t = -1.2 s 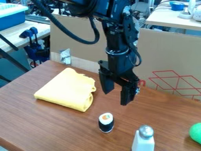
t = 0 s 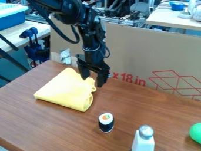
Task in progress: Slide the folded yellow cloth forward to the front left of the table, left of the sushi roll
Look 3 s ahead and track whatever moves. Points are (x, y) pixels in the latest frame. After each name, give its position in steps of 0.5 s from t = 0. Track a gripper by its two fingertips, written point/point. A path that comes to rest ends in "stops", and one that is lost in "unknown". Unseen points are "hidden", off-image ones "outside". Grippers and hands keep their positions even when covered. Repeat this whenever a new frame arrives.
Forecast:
folded yellow cloth: (68, 90) (68, 90) (68, 90) (60, 100) (49, 113) (41, 125) (38, 128)
black robot gripper: (85, 79)/(100, 87) (79, 80)/(92, 87) (72, 81)/(85, 87) (65, 91)/(79, 97) (57, 104)/(71, 110) (50, 115)/(65, 123) (52, 105)/(67, 113)

